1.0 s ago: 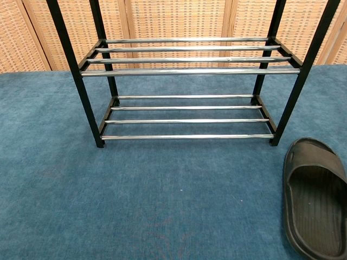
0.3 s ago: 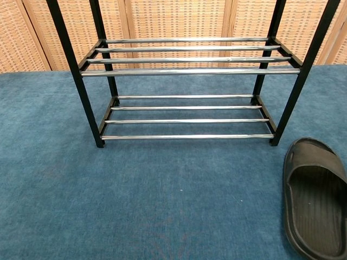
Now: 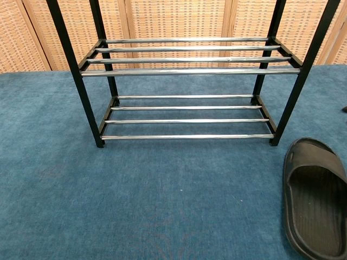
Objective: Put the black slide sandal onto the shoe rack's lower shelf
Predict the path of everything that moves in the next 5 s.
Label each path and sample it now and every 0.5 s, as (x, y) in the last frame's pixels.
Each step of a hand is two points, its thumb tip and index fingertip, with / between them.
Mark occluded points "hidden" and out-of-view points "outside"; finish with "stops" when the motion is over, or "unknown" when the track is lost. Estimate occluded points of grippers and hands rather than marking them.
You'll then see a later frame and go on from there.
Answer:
black slide sandal: (318, 198) (318, 198) (318, 198) (314, 199) (312, 199) (311, 200) (310, 197) (306, 199) (282, 188) (249, 167) (236, 144)
five-fingered robot hand: outside (346, 222)/(284, 168) (346, 249)/(272, 198) (344, 251)/(264, 201) (341, 254)/(258, 210) (330, 254)/(260, 221) (326, 249)/(264, 227) (329, 257)/(261, 244) (311, 259)/(244, 250) (270, 222)/(212, 220) (250, 187)/(200, 187)

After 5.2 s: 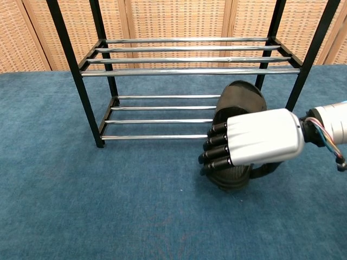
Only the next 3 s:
black slide sandal: (235, 134) (237, 122) (238, 112) (237, 109) (234, 112) stops
five-fingered robot hand: (248, 175)/(201, 173) (246, 160)/(203, 158) (245, 149)/(203, 145) (248, 143)/(206, 139) (255, 146)/(209, 140) (286, 156)/(238, 134) outside

